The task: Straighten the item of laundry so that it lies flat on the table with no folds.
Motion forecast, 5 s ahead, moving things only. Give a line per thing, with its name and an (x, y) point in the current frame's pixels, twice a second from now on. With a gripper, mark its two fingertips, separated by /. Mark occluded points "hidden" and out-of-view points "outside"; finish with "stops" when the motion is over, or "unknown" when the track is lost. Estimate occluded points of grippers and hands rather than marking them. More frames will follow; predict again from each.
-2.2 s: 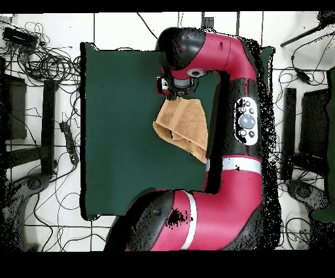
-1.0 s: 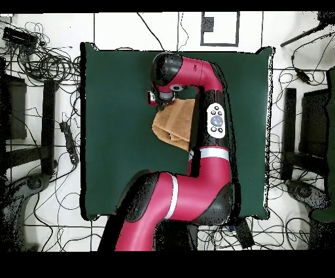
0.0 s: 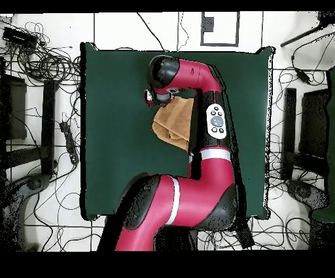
gripper: (152, 106)/(162, 106) (153, 106)/(163, 106) (158, 107)/(167, 106) (165, 107)/(175, 106) (167, 106)/(177, 105) (177, 104)/(177, 104) (178, 103)/(178, 103) (178, 106)/(178, 106) (179, 111)/(179, 111) (180, 111)/(180, 111) (182, 109)/(182, 109)

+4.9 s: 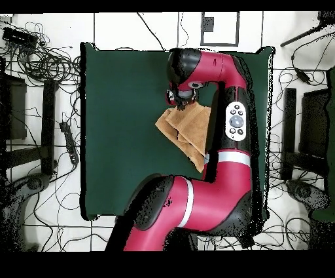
gripper: (181, 109)/(181, 109) (181, 107)/(181, 107) (180, 107)/(180, 107) (180, 105)/(180, 105) (173, 105)/(183, 105) (174, 104)/(183, 105) (174, 104)/(183, 104) (174, 103)/(183, 103) (181, 102)/(181, 102) stops

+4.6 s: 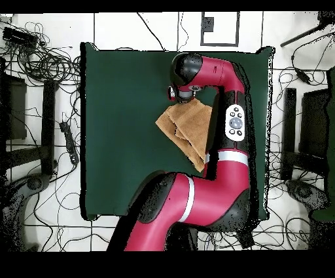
gripper: (181, 102)/(181, 102) (181, 103)/(181, 103) (182, 104)/(182, 104) (182, 106)/(182, 106) (182, 108)/(182, 108) (185, 113)/(185, 113) (191, 108)/(191, 108) (182, 100)/(182, 100) (176, 104)/(176, 104) stops

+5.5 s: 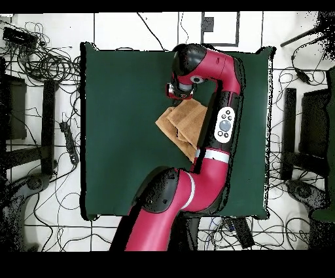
gripper: (177, 104)/(177, 104) (176, 104)/(176, 104) (176, 103)/(176, 103) (174, 101)/(184, 103) (172, 99)/(182, 100) (171, 92)/(181, 94) (169, 88)/(179, 90) (175, 85)/(186, 88) (177, 72)/(187, 73) (179, 79)/(189, 79) (178, 84)/(188, 84)

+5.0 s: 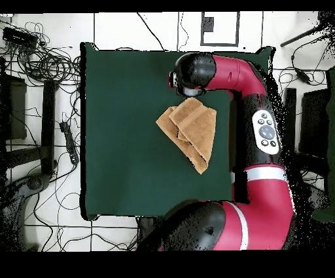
gripper: (178, 83)/(188, 84) (184, 98)/(194, 98) (183, 107)/(194, 107) (179, 105)/(189, 105) (172, 98)/(182, 98) (171, 99)/(181, 99) (173, 99)/(183, 99) (177, 96)/(188, 97) (184, 93)/(195, 94) (189, 92)/(199, 93) (182, 91)/(192, 92)

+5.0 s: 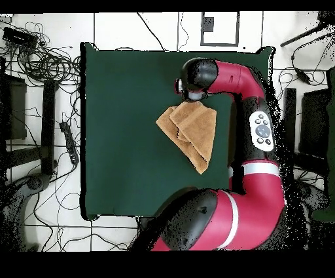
gripper: (183, 91)/(193, 92) (181, 95)/(191, 96) (197, 106)/(207, 107) (195, 107)/(205, 108) (186, 105)/(196, 105) (190, 107)/(200, 108) (191, 106)/(201, 108) (192, 106)/(201, 107) (193, 105)/(201, 106) (199, 105)/(199, 105) (199, 105)/(199, 105)

